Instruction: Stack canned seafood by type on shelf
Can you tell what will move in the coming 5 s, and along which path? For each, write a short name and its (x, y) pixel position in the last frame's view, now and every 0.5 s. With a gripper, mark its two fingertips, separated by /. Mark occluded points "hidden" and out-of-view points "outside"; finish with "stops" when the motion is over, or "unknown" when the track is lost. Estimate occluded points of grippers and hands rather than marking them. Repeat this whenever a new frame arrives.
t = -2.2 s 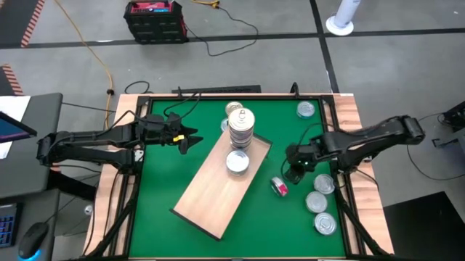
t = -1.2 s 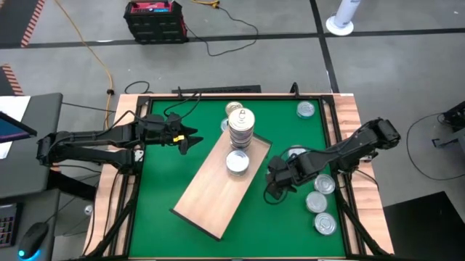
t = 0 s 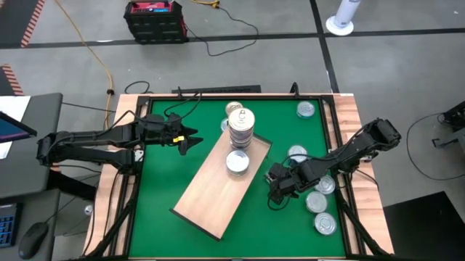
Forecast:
red-labelled can: (274, 181) (275, 179) (262, 168) (246, 158) (243, 158) (240, 159) stops
robot's left gripper: (199, 132)/(203, 139) (199, 132)/(203, 139) (202, 136)/(205, 139) (206, 133)/(204, 136) (210, 144)/(213, 154) (219, 151)/(223, 161) (222, 150)/(225, 158) (216, 148)/(218, 158) (213, 146)/(216, 156) (210, 150)/(213, 160) (210, 148)/(212, 159)
robot's right gripper: (274, 186)/(278, 179) (278, 183)/(281, 176) (273, 183)/(272, 174) (255, 164)/(253, 157) (248, 164)/(244, 157) (248, 166)/(243, 155) (249, 165)/(244, 153) (271, 167)/(270, 152) (291, 160)/(295, 150) (290, 152)/(293, 147) (299, 148)/(302, 144)

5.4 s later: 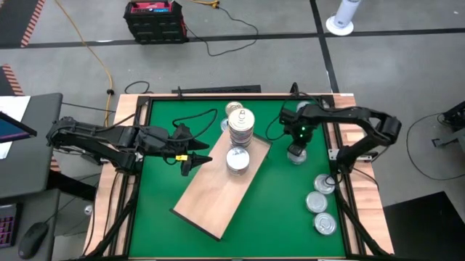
blue-labelled can: (296, 154) (298, 145) (300, 143) (302, 142) (303, 142) (304, 142) hidden hidden (259, 168) (242, 159) (240, 157)
robot's left gripper: (210, 147)/(212, 158) (210, 147)/(212, 159) (210, 147)/(212, 158) (210, 146)/(212, 157) (210, 146)/(212, 157) (210, 149)/(212, 159) (210, 148)/(212, 159) (208, 141)/(213, 147) (211, 138)/(215, 142) (211, 139)/(216, 142) (212, 142)/(216, 146)
robot's right gripper: (301, 148)/(303, 144) (302, 144)/(303, 143) (307, 139)/(307, 138) (305, 130)/(308, 126) (297, 137)/(306, 127) (304, 146)/(311, 138) (300, 149)/(304, 143) (293, 159)/(293, 150) (269, 171)/(269, 162) (247, 164)/(247, 157) (243, 166)/(241, 156)

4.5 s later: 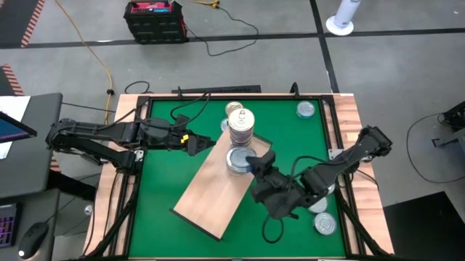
robot's left gripper: (211, 139)/(216, 142) (212, 142)/(216, 146) (212, 146)/(215, 150) (211, 150)/(214, 156) (210, 130)/(215, 137) (207, 128)/(212, 133) (207, 114)/(214, 115) (219, 111)/(228, 112) (217, 115)/(226, 117) (216, 127)/(222, 128) (208, 131)/(213, 133)
robot's right gripper: (247, 164)/(247, 157) (243, 166)/(241, 156) (237, 171)/(235, 158) (247, 175)/(248, 159) (285, 144)/(292, 132) (276, 136)/(283, 131) (264, 116)/(269, 115) (265, 120)/(269, 117) stops

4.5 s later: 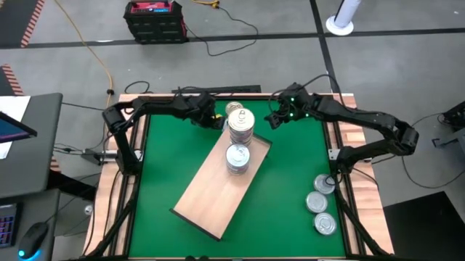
green-labelled can: (229, 125) (229, 125) (229, 125) (218, 126) (211, 126) (210, 124) (205, 125) (193, 132) (192, 137) hidden hidden
robot's left gripper: (216, 127)/(222, 128) (208, 131)/(213, 133) (219, 122)/(223, 123) (207, 132)/(211, 133) (197, 123)/(200, 126) (203, 108)/(212, 114) (201, 116)/(211, 122) (187, 112)/(197, 118) (184, 129)/(197, 133) (187, 135)/(200, 138) (192, 129)/(198, 131)

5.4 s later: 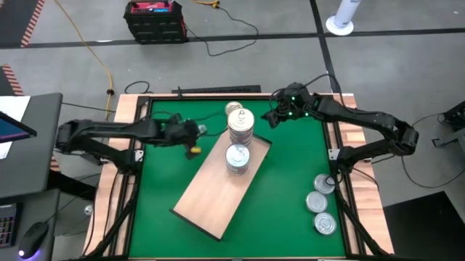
green-labelled can: (197, 130) (185, 151) (201, 175) (210, 187) stops
robot's left gripper: (194, 131)/(197, 137) (184, 147)/(184, 155) (201, 172)/(197, 180) (217, 185)/(214, 193) (217, 188)/(211, 202) (209, 169)/(208, 184) (197, 135)/(201, 143) (200, 114)/(206, 117) (196, 104)/(202, 105) stops
robot's right gripper: (261, 117)/(265, 115) (261, 117)/(265, 116) (259, 120)/(263, 119) (258, 126)/(263, 125) (257, 126)/(261, 124) (257, 126)/(262, 124) (258, 123)/(262, 121) (259, 117)/(264, 117) (247, 106)/(251, 105) (240, 107)/(243, 103) (239, 109)/(241, 104)

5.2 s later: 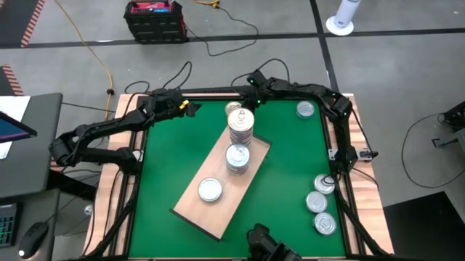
gold-lidded can: (233, 110) (256, 110) (258, 108) (261, 105) (260, 109) (261, 111) (280, 125) (284, 124) (289, 122) stops
robot's right gripper: (239, 112)/(241, 108) (262, 123)/(264, 120) (269, 104)/(271, 100) (259, 105)/(269, 97) (249, 102)/(256, 93) (255, 113)/(261, 103) (265, 128)/(270, 119) (269, 119)/(271, 108) (286, 121)/(283, 106) (293, 123)/(286, 110) (296, 127)/(289, 118)

